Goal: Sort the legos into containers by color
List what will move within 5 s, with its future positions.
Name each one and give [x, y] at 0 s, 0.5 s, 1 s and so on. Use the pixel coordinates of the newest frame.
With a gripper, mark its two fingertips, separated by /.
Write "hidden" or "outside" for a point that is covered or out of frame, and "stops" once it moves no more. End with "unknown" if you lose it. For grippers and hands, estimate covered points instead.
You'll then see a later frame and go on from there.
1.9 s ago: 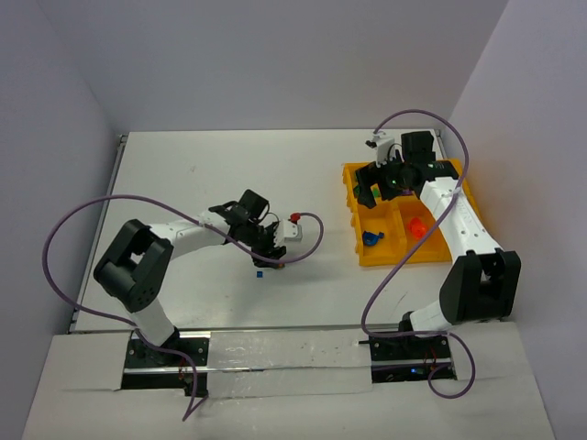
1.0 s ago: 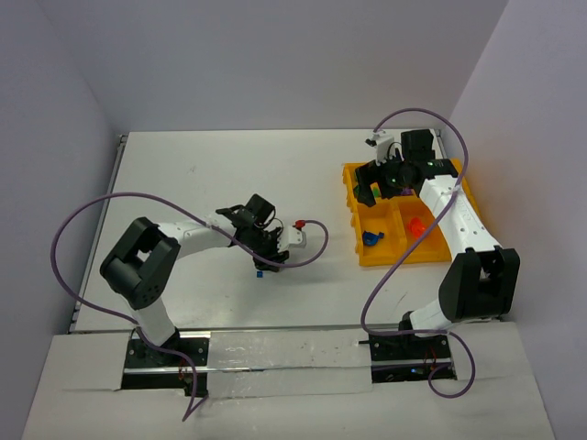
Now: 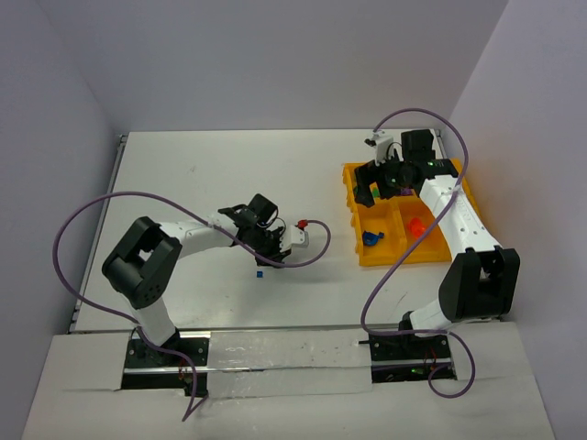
small green lego: hidden [286, 199] [293, 198] [295, 198] [296, 197] hidden hidden [316, 195] hidden [372, 193] [373, 195]
robot's left gripper: [280, 262]/[280, 267] [281, 200]/[283, 204] [290, 198]/[292, 203] [294, 198]/[296, 203] [294, 197]/[296, 202] [293, 198]/[295, 202] [294, 195]/[296, 200] [293, 195]/[295, 200] [294, 197]/[296, 201] [293, 195]/[295, 200] [291, 191]/[293, 196]
robot's right gripper: [356, 199]/[379, 186] [339, 192]/[355, 184] [306, 193]/[316, 192] [297, 200]/[303, 199] [296, 197]/[298, 197] [296, 197]/[296, 197] [303, 194]/[303, 194] [349, 181]/[349, 181] [371, 170]/[371, 170] [351, 173]/[368, 171] [310, 182]/[315, 178]

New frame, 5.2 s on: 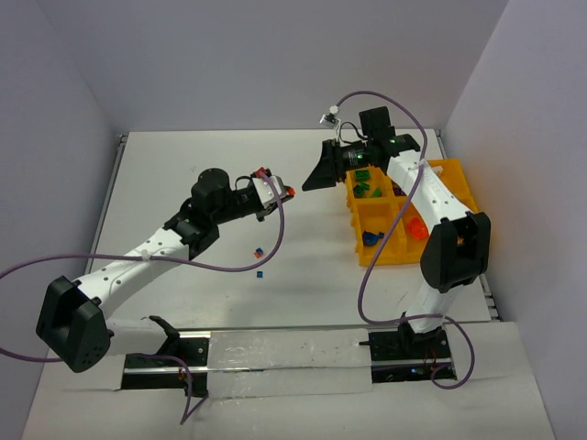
small orange lego: [291, 192] [293, 194] [294, 194] [300, 193] hidden hidden [416, 221] stops
robot's left gripper: [292, 190]/[294, 195] [295, 192]/[297, 197] [296, 192]/[297, 197] [286, 174]/[301, 206] [268, 171]/[288, 197] [240, 182]/[263, 198] [231, 204]/[252, 218] [238, 220]/[254, 232] stops
robot's right gripper: [302, 187]/[306, 184] [296, 190]/[299, 187] [292, 193]/[293, 191] [294, 191]/[294, 191] [367, 189]/[367, 189] [420, 214]/[421, 214] [421, 220]/[427, 218] [408, 214]/[423, 210] [409, 215]/[423, 211] [411, 213]/[417, 212] [414, 211]/[418, 210]

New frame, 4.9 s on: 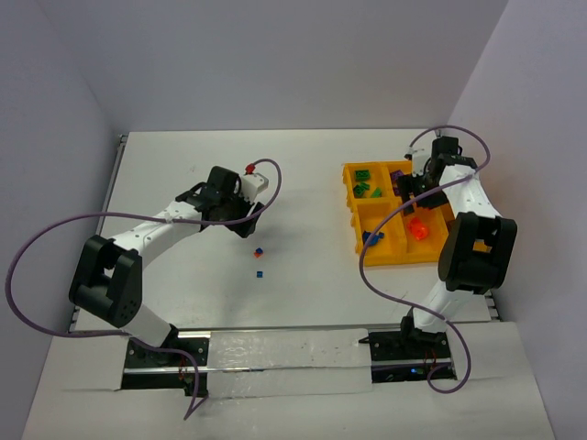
tiny dark blue lego: [260, 251] [260, 251] [260, 251] hidden hidden hidden hidden [291, 251] [294, 251] hidden hidden
small orange lego: [258, 254] [258, 254] [258, 254] hidden hidden [258, 254] [268, 254] [287, 251] [291, 250] hidden hidden
robot's left gripper: [238, 218]/[254, 230] [238, 217]/[255, 230] [246, 230]/[259, 242] [256, 251]/[266, 261] [257, 248]/[266, 257] [259, 249]/[264, 254] [260, 250]/[263, 252] [270, 226]/[270, 226] [280, 228]/[291, 243] [286, 244]/[293, 256] [288, 246]/[293, 254]
robot's right gripper: [405, 214]/[428, 208] [409, 212]/[423, 208] [394, 198]/[421, 192] [393, 191]/[420, 185] [393, 191]/[419, 185] [393, 192]/[419, 185] [387, 191]/[412, 184] [361, 179]/[384, 168] [358, 177]/[381, 171] [362, 178]/[386, 173] [363, 178]/[387, 173]

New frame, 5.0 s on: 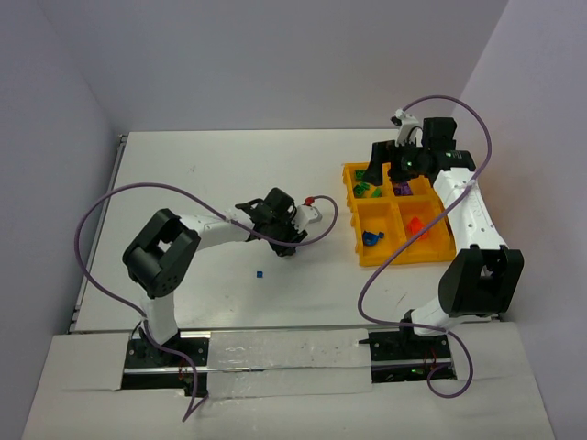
tiny dark blue lego: hidden hidden hidden [291, 216] [294, 215] hidden hidden hidden [300, 210] [313, 200] hidden
robot's left gripper: [289, 246]/[293, 254] [289, 247]/[292, 253] [283, 224]/[287, 231] [287, 212]/[291, 220] [290, 212]/[293, 220] [290, 210]/[294, 218] [290, 209]/[294, 217] [292, 207]/[295, 215] [295, 208]/[298, 216] [289, 215]/[292, 223] [289, 210]/[293, 217]
robot's right gripper: [363, 178]/[387, 173] [361, 179]/[385, 175] [329, 198]/[345, 196] [299, 213]/[310, 211] [291, 212]/[300, 210] [290, 210]/[295, 210] [289, 213]/[290, 213] [293, 210]/[294, 210] [297, 210]/[299, 210] [316, 197]/[318, 197] [374, 186]/[377, 186]

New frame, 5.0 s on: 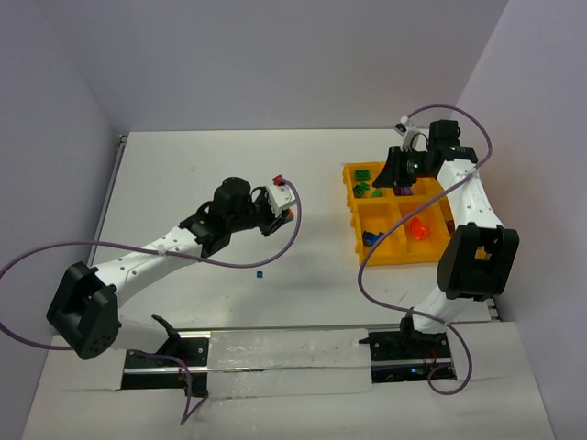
small orange lego: [290, 214] [288, 212] [286, 214] [289, 209] [291, 206] [293, 206] [293, 203] hidden hidden hidden [414, 223]
robot's left gripper: [289, 210]/[293, 218] [288, 207]/[292, 214] [288, 208]/[291, 215] [290, 202]/[293, 210] [293, 203]/[296, 211] [292, 200]/[296, 208] [292, 197]/[296, 205] [285, 183]/[300, 212] [264, 193]/[282, 219] [250, 211]/[267, 233] [253, 240]/[260, 260]
robot's right gripper: [373, 185]/[376, 184] [377, 218]/[387, 214] [368, 216]/[383, 211] [308, 201]/[314, 196] [291, 203]/[295, 198] [288, 203]/[292, 200] [287, 203]/[291, 201] [292, 201]/[293, 200] [394, 199]/[397, 198] [418, 214]/[424, 213] [413, 216]/[431, 212]

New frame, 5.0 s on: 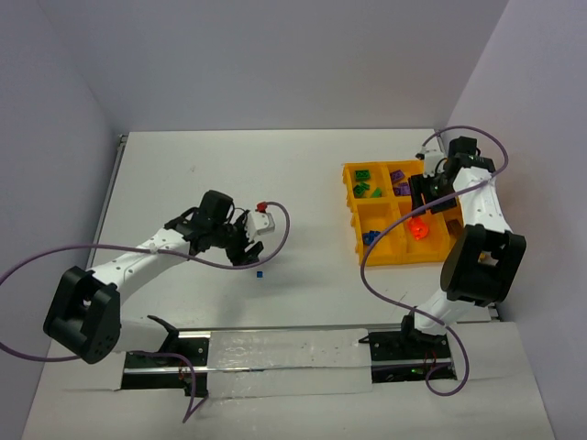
blue square lego: [260, 274] [260, 274] [260, 274] hidden hidden hidden hidden [260, 157] [261, 157] [262, 156] hidden
robot's left gripper: [253, 242]/[259, 262] [257, 258]/[256, 277] [261, 268]/[260, 280] [263, 269]/[262, 274] [273, 235]/[273, 240] [286, 187]/[288, 190] [266, 145]/[269, 143] [260, 148]/[261, 144] [262, 156]/[262, 151] stops
robot's right gripper: [412, 216]/[430, 212] [392, 202]/[416, 197] [391, 199]/[416, 193] [391, 196]/[416, 191] [344, 201]/[359, 194] [316, 186]/[327, 180] [310, 167]/[328, 155] [279, 145]/[297, 137] [262, 159]/[277, 151] [260, 161]/[274, 154] [260, 159]/[270, 154]

